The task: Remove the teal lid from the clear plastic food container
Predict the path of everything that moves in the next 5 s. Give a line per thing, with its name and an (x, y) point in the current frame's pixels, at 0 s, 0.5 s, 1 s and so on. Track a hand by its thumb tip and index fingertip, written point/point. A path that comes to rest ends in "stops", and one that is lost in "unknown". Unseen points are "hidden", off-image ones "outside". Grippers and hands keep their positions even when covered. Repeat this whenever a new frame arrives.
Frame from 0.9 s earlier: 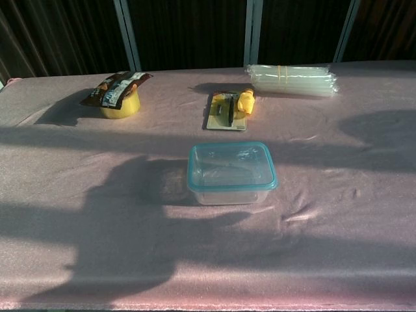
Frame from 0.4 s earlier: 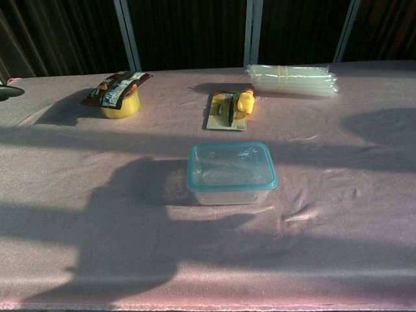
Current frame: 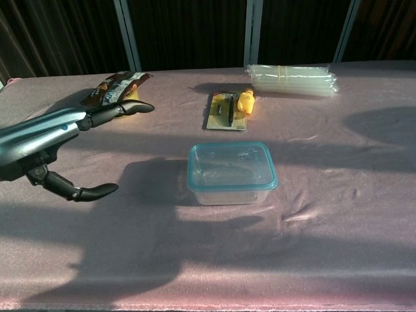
teal plastic lid: (231, 166) (231, 166) (232, 166) (234, 166) (245, 170) (264, 176) (274, 180) (271, 181) (268, 181) stops
clear plastic food container: (231, 175) (231, 175) (232, 175) (234, 175) (244, 180) (263, 186) (272, 190) (269, 190) (267, 190) stops
left robot hand: (118, 187)/(155, 108) (201, 184)/(228, 115) (215, 195)/(242, 133) (214, 198)/(239, 140) (224, 204)/(249, 141) (240, 211)/(267, 143) (249, 216)/(276, 148) (247, 216)/(274, 152) (245, 217)/(273, 153) stops
right robot hand: outside outside outside outside outside outside (366, 198)/(331, 156) (323, 217)/(294, 184) (315, 210)/(301, 188) (311, 209)/(297, 187) (308, 205)/(296, 183)

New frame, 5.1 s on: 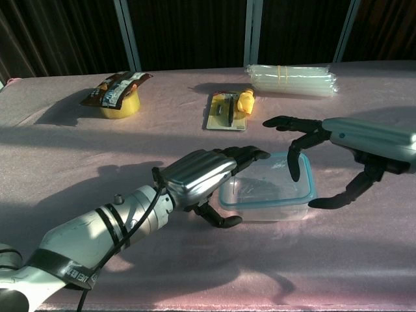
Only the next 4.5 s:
teal plastic lid: (266, 180) (265, 178) (269, 177) (274, 175) (272, 172) (285, 153) (312, 119) (345, 127) (373, 158) (371, 193)
clear plastic food container: (266, 190) (265, 189) (268, 191) (274, 195) (277, 199) (296, 209) (304, 220) stops
left robot hand: (242, 218)/(270, 155) (239, 220)/(267, 156) (234, 221)/(266, 159) (233, 220)/(269, 160) (232, 213)/(268, 152) (230, 208)/(268, 144) (211, 190)/(248, 123) (172, 175)/(205, 106) (125, 175)/(153, 103) (58, 194)/(80, 115)
right robot hand: (308, 204)/(296, 181) (307, 194)/(295, 170) (309, 185)/(297, 162) (307, 175)/(295, 159) (299, 167)/(292, 162) (302, 141)/(301, 138) (322, 108)/(321, 104) (356, 117)/(355, 113) (401, 161)/(358, 140) (415, 189)/(386, 145)

